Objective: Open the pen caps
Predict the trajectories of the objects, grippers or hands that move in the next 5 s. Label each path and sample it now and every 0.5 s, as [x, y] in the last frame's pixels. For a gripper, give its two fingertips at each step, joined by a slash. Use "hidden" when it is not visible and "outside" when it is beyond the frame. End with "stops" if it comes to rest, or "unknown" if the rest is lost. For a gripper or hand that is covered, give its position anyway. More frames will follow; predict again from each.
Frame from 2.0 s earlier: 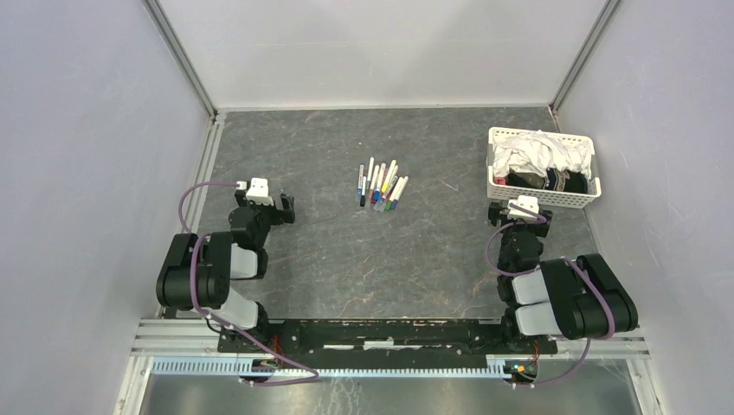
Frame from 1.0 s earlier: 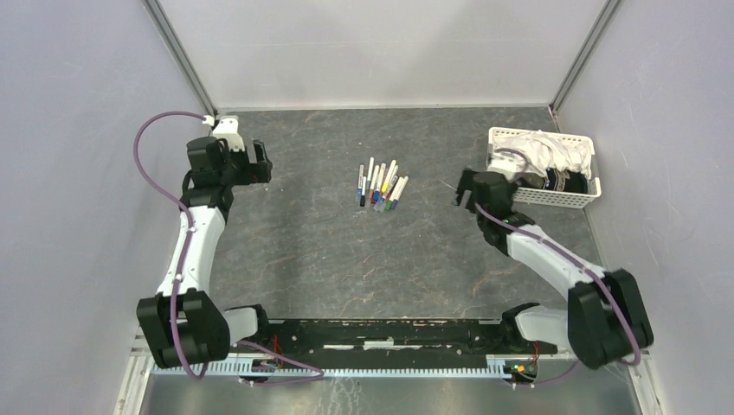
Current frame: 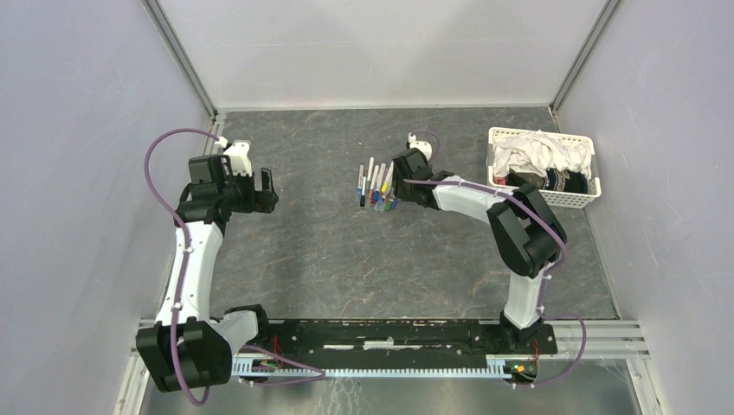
white marker with blue tip: [400, 191] [402, 191] [403, 191] [404, 191] [406, 191] [407, 191] [387, 194] [365, 193] [338, 190] [333, 199] [327, 210]
blue marker cap: [393, 205] [397, 206] [400, 206] [402, 207] [405, 207] [407, 207] [386, 212] [363, 213] [337, 210] hidden hidden
robot's left gripper: [246, 195]/[277, 198] [247, 195]/[277, 198] [247, 197]/[277, 201] [249, 198]/[279, 203] [251, 198]/[281, 203] [251, 198]/[281, 204] [275, 199]/[299, 207] [321, 202]/[339, 216] [337, 213]/[348, 226] [338, 219]/[339, 220] [313, 233]/[314, 235]
robot's right gripper: [398, 191]/[415, 192] [396, 188]/[410, 189] [401, 188]/[412, 188] [412, 179]/[423, 180] [407, 183]/[417, 184] [408, 187]/[412, 187] [420, 196]/[420, 196] [364, 190]/[364, 190] [340, 183]/[340, 183] [340, 185]/[341, 185] [348, 171]/[370, 166]

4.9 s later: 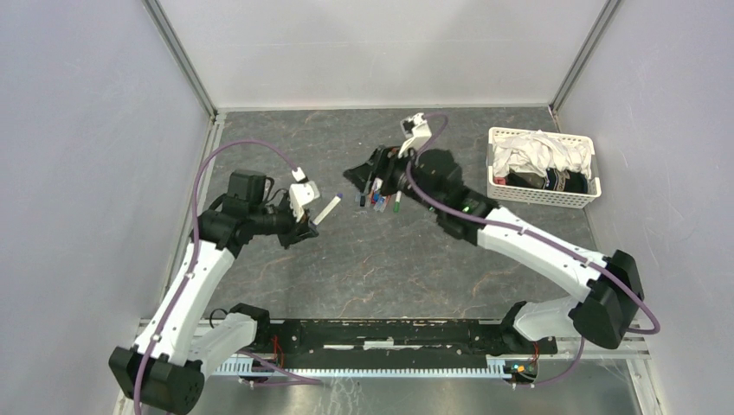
white marker with blue tip: [327, 210] hidden hidden [330, 244] hidden hidden hidden [435, 247] [470, 246] [473, 248] [475, 251]
robot's left gripper: [317, 230]/[318, 232] [301, 242]/[301, 244] [299, 240]/[299, 242] [298, 226]/[298, 253] [303, 238]/[302, 260] [309, 243]/[309, 245] [300, 232]/[300, 234] [308, 228]/[308, 230] [309, 231]/[311, 233] [304, 221]/[319, 244] [303, 175]/[325, 197]
robot's right gripper: [344, 173]/[366, 169] [316, 231]/[329, 217] [310, 248]/[316, 241] [319, 250]/[320, 248] [320, 248]/[320, 247] [327, 246]/[328, 244] [380, 258]/[381, 256] [426, 245]/[428, 244] [467, 245]/[470, 245] [471, 249]/[482, 249] [475, 231]/[487, 232]

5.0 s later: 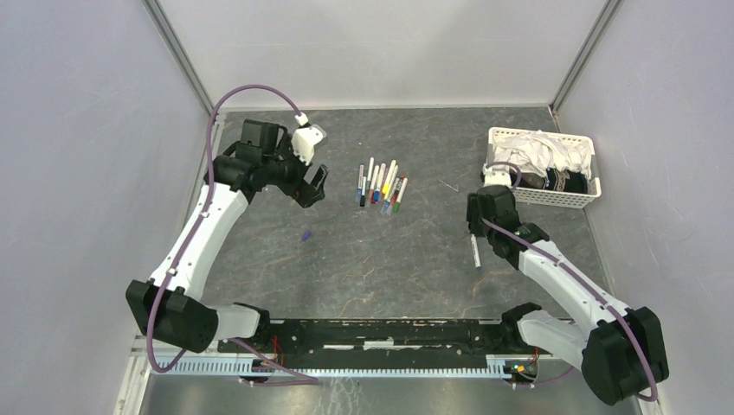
white marker with green tip: [401, 193] [401, 193] [401, 193] [401, 193] [401, 193] [399, 191] [393, 188] [388, 185] [360, 182] [344, 184] [340, 188]
green marker cap: [397, 207] [397, 207] [397, 207] [397, 207] [397, 207] [395, 207] [391, 204] [387, 202] [361, 204] [341, 207] [332, 211]
robot's left gripper: [301, 173]/[324, 195] [289, 178]/[314, 199] [286, 184]/[312, 205] [285, 189]/[311, 210] [287, 192]/[312, 212] [288, 194]/[313, 214] [289, 196]/[314, 217] [301, 200]/[323, 220] [325, 203]/[341, 223] [334, 208]/[342, 219] [335, 214]/[337, 216]
robot's right gripper: [470, 220]/[485, 220] [401, 187]/[420, 187] [396, 185]/[405, 184] [406, 191]/[414, 191] [404, 189]/[414, 189] [401, 187]/[411, 188] [410, 189]/[413, 189] [412, 186]/[412, 186] [353, 178]/[353, 178] [338, 180]/[338, 180] [338, 186]/[343, 186]

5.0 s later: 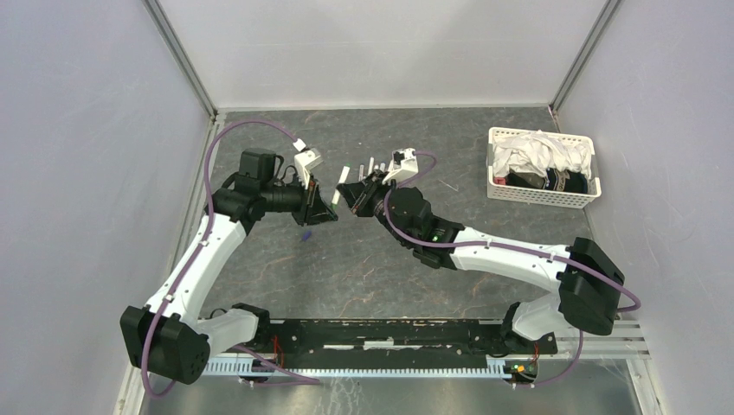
white marker with green tip: [341, 187] [337, 210] [332, 236] hidden hidden hidden hidden [397, 252] [432, 253] [434, 253] [428, 255]
green marker cap: [333, 210] [321, 226] hidden hidden hidden hidden hidden hidden hidden hidden [312, 219]
robot's left gripper: [335, 214]/[338, 216] [320, 232]/[321, 236] [310, 243]/[311, 247] [310, 244]/[310, 249] [312, 237]/[312, 259] [316, 246]/[315, 252] [322, 249]/[322, 252] [308, 237]/[308, 240] [315, 222]/[316, 224] [307, 211]/[317, 225] [300, 177]/[318, 197]
robot's right gripper: [340, 185]/[342, 186] [341, 180]/[361, 177] [330, 228]/[342, 220] [324, 251]/[326, 247] [329, 253]/[330, 251] [327, 252]/[328, 251] [343, 255]/[344, 254] [389, 258]/[390, 257] [430, 257]/[433, 256] [429, 251]/[432, 250] [419, 253]/[428, 252]

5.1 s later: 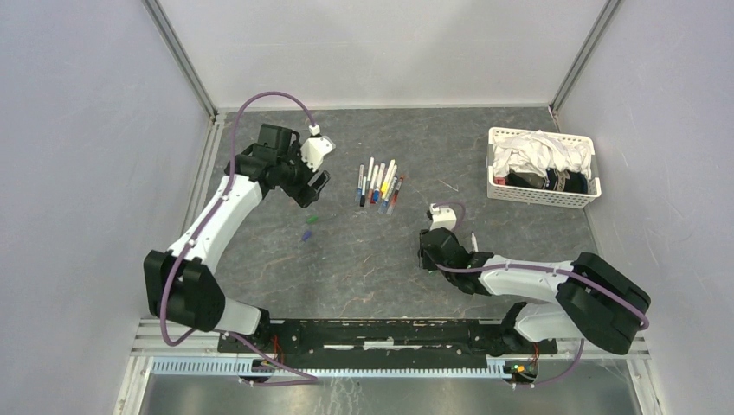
orange pen: [397, 193] [397, 193] [397, 193] [397, 193] [397, 193] [400, 194] [398, 191] [355, 175] [330, 180] [335, 178] [329, 219]
clear pen cap: [390, 210] [390, 210] [390, 210] [390, 210] [391, 210] [395, 210] [398, 210] [356, 203] [329, 209] [324, 205] hidden
robot's left gripper: [300, 178]/[318, 198] [296, 180]/[318, 203] [292, 181]/[315, 204] [291, 195]/[313, 218] [295, 199]/[316, 222] [296, 199]/[317, 222] [296, 198]/[318, 220] [310, 196]/[330, 217] [329, 201]/[341, 221] [331, 211]/[332, 213] [311, 232]/[312, 235]
robot's right gripper: [419, 253]/[428, 252] [429, 248]/[443, 246] [396, 201]/[410, 201] [400, 196]/[408, 196] [397, 194]/[406, 194] [398, 191]/[405, 191] [408, 190]/[408, 190] [366, 172]/[366, 172] [332, 179]/[332, 179] [333, 177]/[334, 177] [350, 168]/[368, 164]

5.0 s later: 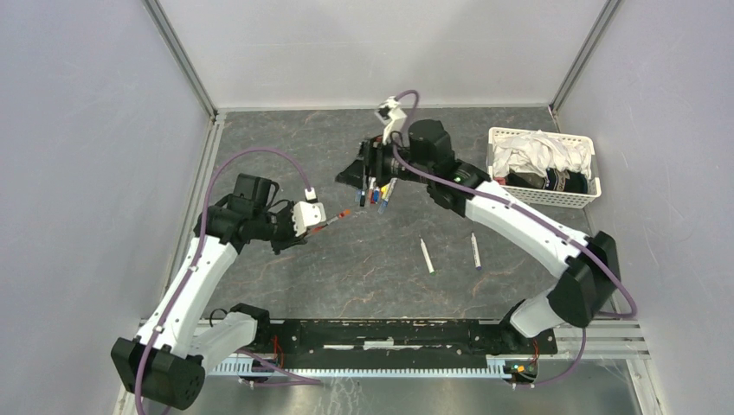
orange pen: [328, 222] [326, 236] [325, 241] [329, 239] [332, 240] [359, 242] [406, 244] hidden [462, 257] [464, 257] [474, 256]
robot's left gripper: [306, 237]/[307, 240] [301, 243]/[301, 246] [298, 242]/[298, 245] [301, 233]/[300, 251] [304, 245]/[304, 248] [300, 244]/[300, 244] [305, 231]/[305, 231] [322, 223]/[323, 228] [319, 218]/[325, 230] [320, 185]/[329, 200] [314, 183]/[329, 206]
robot's right gripper: [338, 177]/[353, 170] [322, 234]/[332, 228] [317, 246]/[323, 241] [320, 248]/[320, 248] [322, 251]/[322, 251] [345, 250]/[345, 250] [392, 250]/[392, 250] [450, 250]/[451, 250] [459, 250]/[463, 249] [463, 248]/[468, 248] [466, 242]/[473, 241]

